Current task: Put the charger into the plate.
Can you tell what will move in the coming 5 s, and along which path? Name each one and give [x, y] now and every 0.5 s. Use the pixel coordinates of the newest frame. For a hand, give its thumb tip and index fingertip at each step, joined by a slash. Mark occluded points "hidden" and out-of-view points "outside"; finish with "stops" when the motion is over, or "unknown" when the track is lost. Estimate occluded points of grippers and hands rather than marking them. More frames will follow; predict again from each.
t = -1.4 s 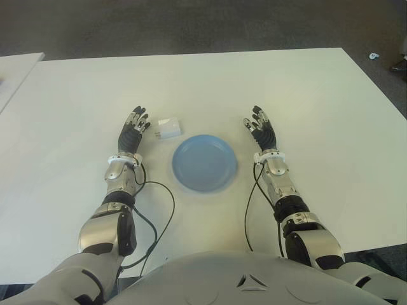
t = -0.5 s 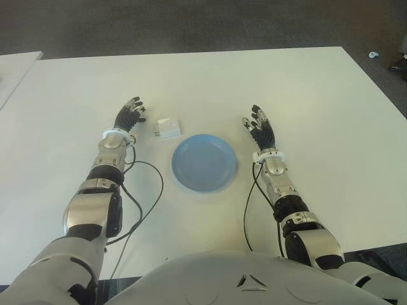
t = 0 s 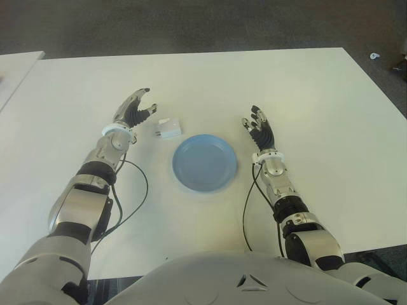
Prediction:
left robot hand: [156, 105]/[149, 90] [163, 112]/[158, 96] [169, 120]/[167, 101] [176, 126]/[176, 109] [181, 129]/[181, 114] [182, 129]/[181, 116] [182, 130]/[179, 116] [182, 131]/[177, 115] [180, 130]/[174, 113] [177, 125]/[171, 110] [176, 126]/[169, 111]

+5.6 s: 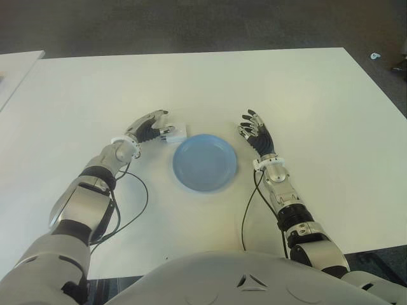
left robot hand: [174, 128]/[168, 112] [175, 132]/[169, 116] [176, 136]/[171, 119] [176, 137]/[172, 121] [176, 139]/[172, 121] [176, 139]/[172, 121] [176, 140]/[173, 122] [176, 144]/[174, 123] [175, 144]/[174, 123] [175, 146]/[174, 124] [176, 138]/[168, 122]
right robot hand: [238, 126]/[248, 110] [238, 127]/[247, 110] [236, 128]/[246, 112] [235, 129]/[245, 112] [234, 130]/[244, 112] stops

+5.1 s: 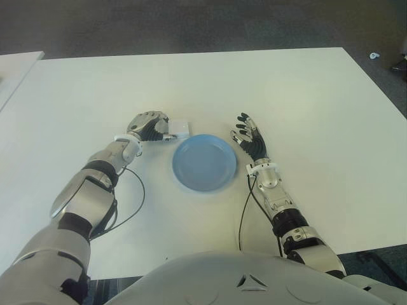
left robot hand: [177, 137]/[167, 122] [172, 132]/[160, 122] [167, 128]/[153, 121] [168, 129]/[153, 122] [168, 130]/[154, 122] [168, 128]/[158, 118] [173, 129]/[170, 106] [173, 138]/[176, 107] [176, 144]/[182, 114] [178, 147]/[186, 119] [183, 144]/[189, 119]

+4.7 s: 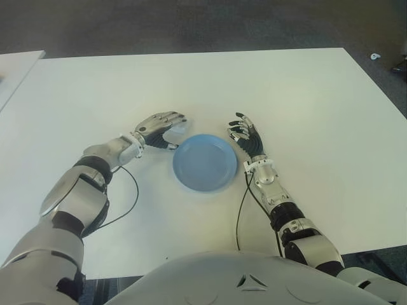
white charger: [179, 125] [182, 125] [181, 125] [176, 127] [169, 130] [164, 136] [155, 147] [149, 156] stops
left robot hand: [179, 147]/[186, 120] [186, 142]/[190, 118] [183, 142]/[188, 118] [177, 145]/[183, 120] [168, 150]/[176, 125] [160, 159]/[170, 133] [148, 174]/[161, 145] [140, 186]/[155, 156] [140, 188]/[155, 159] [145, 182]/[156, 150] [151, 171]/[156, 136]

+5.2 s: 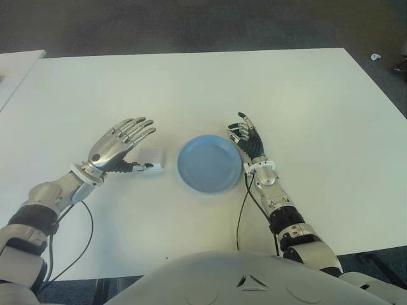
left robot hand: [153, 165]/[155, 129] [162, 161]/[159, 125] [162, 161]/[159, 127] [162, 160]/[159, 129] [162, 160]/[159, 131] [158, 161]/[158, 133] [156, 162]/[156, 133] [155, 163]/[155, 133] [153, 162]/[155, 132] stops

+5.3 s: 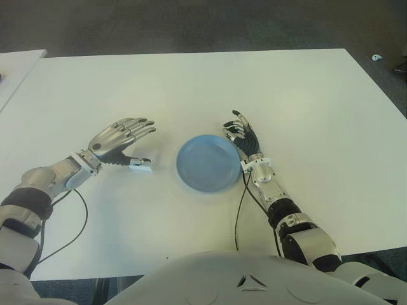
left robot hand: [151, 161]/[156, 129] [148, 161]/[153, 130] [146, 163]/[152, 134] [144, 164]/[151, 137] [144, 167]/[151, 141] [144, 170]/[152, 144] [145, 171]/[153, 145] [146, 172]/[154, 146] [146, 172]/[154, 146] [147, 173]/[154, 144] [147, 173]/[154, 142]

